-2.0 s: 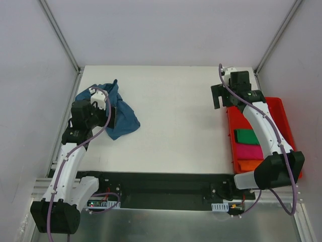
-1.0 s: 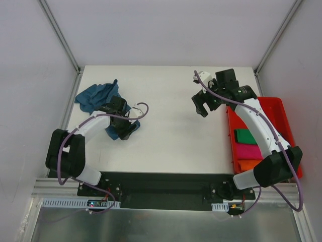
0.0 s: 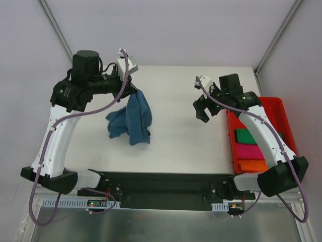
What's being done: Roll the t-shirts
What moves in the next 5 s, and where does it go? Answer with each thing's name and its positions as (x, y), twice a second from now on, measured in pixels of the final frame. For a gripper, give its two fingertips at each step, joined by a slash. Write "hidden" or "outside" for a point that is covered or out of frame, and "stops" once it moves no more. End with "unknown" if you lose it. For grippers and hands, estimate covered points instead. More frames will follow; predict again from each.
blue t-shirt: (132, 118) (162, 117) (153, 115) (150, 117) (145, 116) (139, 81) (143, 110) (145, 125) stops
robot's left gripper: (138, 89)/(138, 90) (150, 75)/(151, 75) (146, 79)/(147, 79) (135, 83)/(135, 84) (125, 87)/(125, 87) (111, 51)/(111, 52) (142, 88)/(145, 92) (140, 97)/(146, 103) (126, 115)/(134, 118) (117, 117)/(126, 121) (113, 119)/(123, 122)
robot's right gripper: (197, 116)/(207, 104) (186, 118)/(195, 104) (172, 115)/(180, 103) (160, 105)/(167, 94) (157, 96)/(157, 96) (162, 56)/(162, 56) (180, 77)/(180, 77) (185, 107)/(192, 102) (170, 91)/(176, 87) (165, 85)/(170, 82) (167, 93)/(172, 90)

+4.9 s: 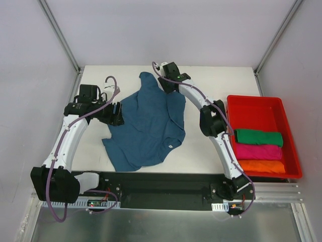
robot's left gripper: (114, 119)/(124, 122) (112, 119)/(122, 122) (114, 125)/(124, 127) (120, 135)/(124, 135) (119, 134)/(124, 134) (121, 135)/(125, 135) (122, 133)/(126, 133) stops
robot's right gripper: (167, 91)/(172, 88) (167, 100)/(173, 96) (166, 108)/(174, 102) (168, 117)/(175, 111) (170, 118)/(173, 115) (193, 111)/(194, 111) (195, 103)/(202, 101) (167, 111)/(175, 105) (176, 110)/(181, 105) (179, 111)/(179, 111) (207, 111)/(216, 109)

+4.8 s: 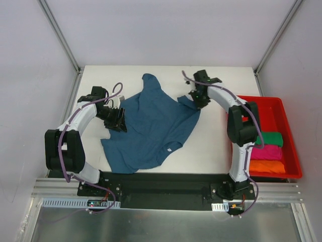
blue t-shirt: (148, 126) (153, 125) (155, 125) (155, 124) (158, 122) (161, 120) (167, 118) (173, 120) (183, 125) stops
robot's left gripper: (121, 131)/(127, 131) (120, 132)/(126, 133) (116, 136)/(123, 137) (116, 137)/(123, 138) (116, 137)/(123, 138) (112, 130)/(122, 131) (125, 123)/(126, 123) (143, 124)/(143, 125) (138, 105)/(144, 110) (140, 105)/(146, 110) (144, 102)/(146, 104)
robot's right gripper: (198, 109)/(198, 109) (204, 97)/(212, 95) (205, 99)/(211, 97) (206, 99)/(211, 97) (208, 98)/(208, 98) (210, 81)/(210, 81) (206, 76)/(206, 76) (209, 63)/(209, 63) (218, 67)/(218, 67) (216, 75)/(216, 75) (216, 76)/(216, 76)

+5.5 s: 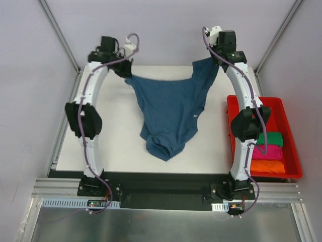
blue t-shirt: (172, 105) (156, 87) (152, 98) (151, 102) (151, 102) (151, 102) (152, 102) (160, 93) (170, 87) (167, 99) (164, 119)
robot's left gripper: (132, 76)/(132, 76) (108, 81)/(109, 82) (113, 133)/(117, 139) (112, 142)/(114, 147) (114, 138)/(115, 143) (113, 140)/(114, 145) (112, 144)/(112, 144) (104, 96)/(104, 96) (96, 79)/(96, 80) (76, 72)/(77, 72) (48, 81)/(49, 81)
robot's right gripper: (217, 57)/(217, 57) (219, 52)/(219, 52) (206, 118)/(206, 118) (204, 117)/(204, 117) (204, 117)/(204, 117) (204, 117)/(204, 117) (206, 115)/(206, 115) (220, 72)/(220, 72) (230, 53)/(230, 53) (261, 49)/(261, 49) (313, 66)/(313, 66)

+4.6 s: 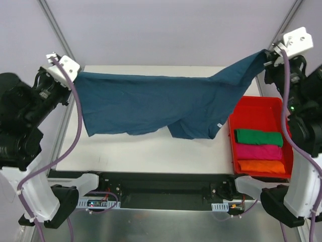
blue t-shirt: (166, 102) (164, 122) (173, 131) (173, 122) (179, 76) (175, 100) (175, 141) (168, 149) (166, 138) (166, 125) (162, 119)
robot's left gripper: (72, 72)/(73, 73) (42, 83)/(43, 83) (51, 76)/(52, 77) (99, 77)/(100, 78) (90, 68)/(91, 68) (42, 78)/(43, 79) (64, 77)/(65, 77) (110, 109)/(110, 109) (112, 101)/(113, 101) (113, 80)/(113, 81) (113, 79)/(113, 79)
robot's right gripper: (266, 50)/(266, 50) (321, 71)/(321, 71) (315, 51)/(315, 51) (240, 42)/(240, 42) (257, 28)/(257, 28) (316, 58)/(316, 58) (294, 44)/(294, 44) (207, 81)/(207, 81) (201, 75)/(201, 75) (204, 65)/(204, 65) (205, 68)/(205, 68)

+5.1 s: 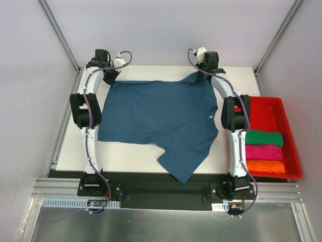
blue t-shirt: (162, 119) (161, 119) (161, 121) (161, 124) (161, 128) stops
robot's left gripper: (113, 83)/(113, 83) (111, 80)/(111, 80) (108, 79)/(108, 80) (106, 83)/(106, 83) (105, 96)/(105, 96) (104, 101)/(104, 101) (103, 105)/(103, 109) (101, 83)/(106, 88) (106, 94)/(112, 97) (105, 94)/(112, 97) (100, 88)/(110, 90)
robot's right gripper: (205, 71)/(205, 71) (202, 71)/(202, 71) (207, 80)/(207, 80) (206, 94)/(206, 94) (205, 103)/(205, 103) (204, 107)/(204, 107) (200, 120)/(204, 118) (209, 94)/(214, 93) (212, 98)/(216, 96) (212, 101)/(215, 100) (213, 101)/(213, 101)

